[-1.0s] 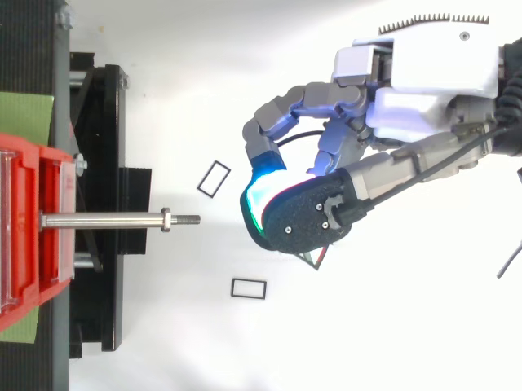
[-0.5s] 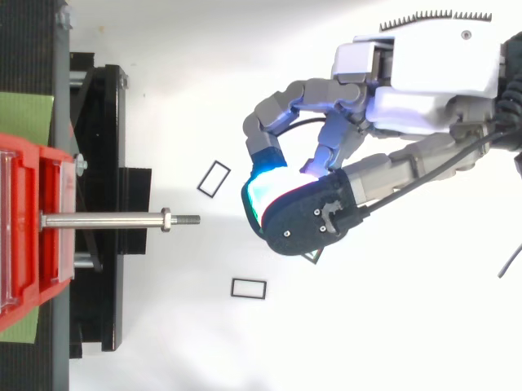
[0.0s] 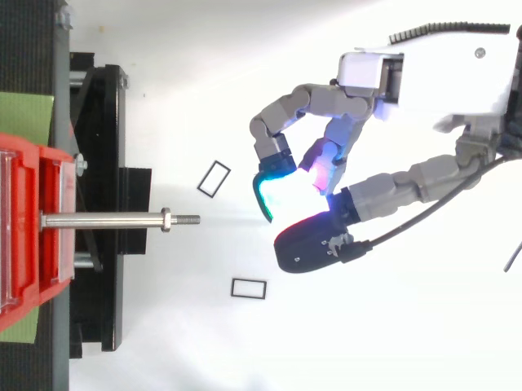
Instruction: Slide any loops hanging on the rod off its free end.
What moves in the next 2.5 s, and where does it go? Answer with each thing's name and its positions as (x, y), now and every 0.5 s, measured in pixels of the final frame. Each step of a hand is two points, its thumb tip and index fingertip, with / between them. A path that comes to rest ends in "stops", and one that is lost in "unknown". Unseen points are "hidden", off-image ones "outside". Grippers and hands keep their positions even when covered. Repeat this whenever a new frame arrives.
robot hand: (278, 253)/(277, 221) (294, 253)/(293, 222) (282, 245)/(277, 233) stops

